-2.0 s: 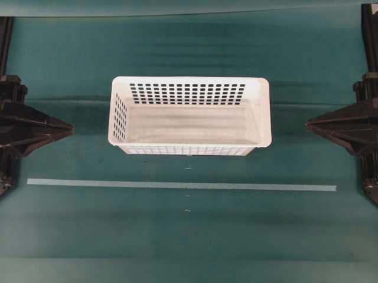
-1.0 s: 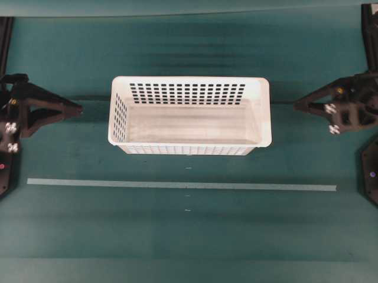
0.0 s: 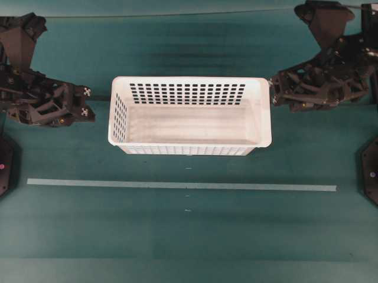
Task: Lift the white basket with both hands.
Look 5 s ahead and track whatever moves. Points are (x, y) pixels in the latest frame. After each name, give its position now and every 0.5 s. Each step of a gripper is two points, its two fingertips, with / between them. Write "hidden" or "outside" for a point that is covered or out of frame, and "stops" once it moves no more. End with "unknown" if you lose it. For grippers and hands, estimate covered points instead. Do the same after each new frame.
robot's left gripper: (105, 116)/(105, 116) (115, 111)/(115, 111) (112, 111)/(122, 111) (106, 112)/(140, 112) (115, 118)/(150, 120) (111, 124)/(145, 127) (113, 123)/(146, 124) (131, 123)/(133, 123) (131, 123)/(133, 123) (131, 118)/(133, 119) (132, 125)/(134, 125)
robot's right gripper: (282, 108)/(283, 108) (276, 101)/(278, 101) (257, 98)/(281, 98) (242, 96)/(278, 98) (235, 107)/(269, 111) (230, 117)/(264, 120) (231, 117)/(262, 120) (241, 118)/(246, 119) (241, 118)/(246, 119) (244, 115)/(249, 115) (246, 120)/(252, 120)

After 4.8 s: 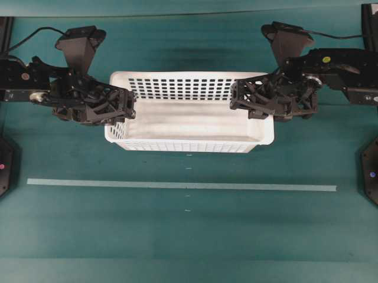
white perforated basket: (189, 111) (191, 131) (190, 151) (190, 167) (190, 171) (189, 173) (189, 174) stops
robot's left gripper: (131, 119)/(133, 119) (132, 141)/(133, 141) (130, 159)/(132, 160) (129, 176)/(130, 176) (129, 182)/(130, 183) (127, 183)/(129, 184) (128, 185)/(130, 185) (130, 185)/(133, 186) (116, 182)/(147, 188) (116, 180)/(146, 186) (107, 169)/(133, 174)
robot's right gripper: (244, 114)/(250, 115) (247, 135)/(253, 135) (248, 156)/(254, 156) (247, 173)/(252, 173) (247, 177)/(252, 178) (245, 179)/(251, 179) (246, 180)/(252, 180) (239, 182)/(259, 181) (234, 176)/(262, 175) (235, 173)/(269, 172) (245, 161)/(279, 162)

